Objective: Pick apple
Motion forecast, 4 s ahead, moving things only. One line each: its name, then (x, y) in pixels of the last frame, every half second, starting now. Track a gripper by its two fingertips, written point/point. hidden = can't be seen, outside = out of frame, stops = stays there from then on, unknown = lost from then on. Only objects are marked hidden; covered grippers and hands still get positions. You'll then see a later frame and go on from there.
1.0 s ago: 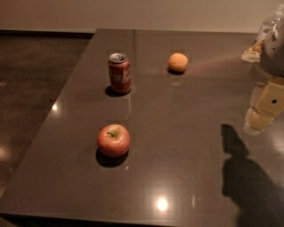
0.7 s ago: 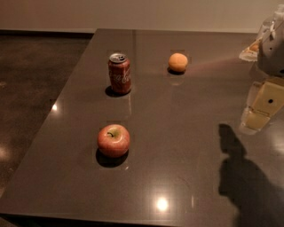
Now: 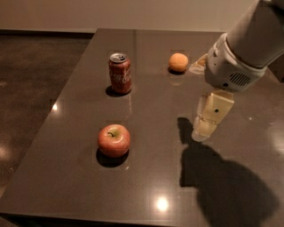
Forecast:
red apple: (114, 141) (114, 141) (114, 141) (114, 141) (114, 141) (114, 139) (119, 125) (124, 108) (129, 90)
robot gripper: (198, 139)/(190, 70) (167, 157)/(156, 87) (139, 179)/(126, 105) (124, 182)/(113, 109) (116, 176)/(107, 111) (114, 158)/(109, 118) (117, 140)/(113, 107) (123, 122)/(118, 89) (130, 104)/(122, 71)

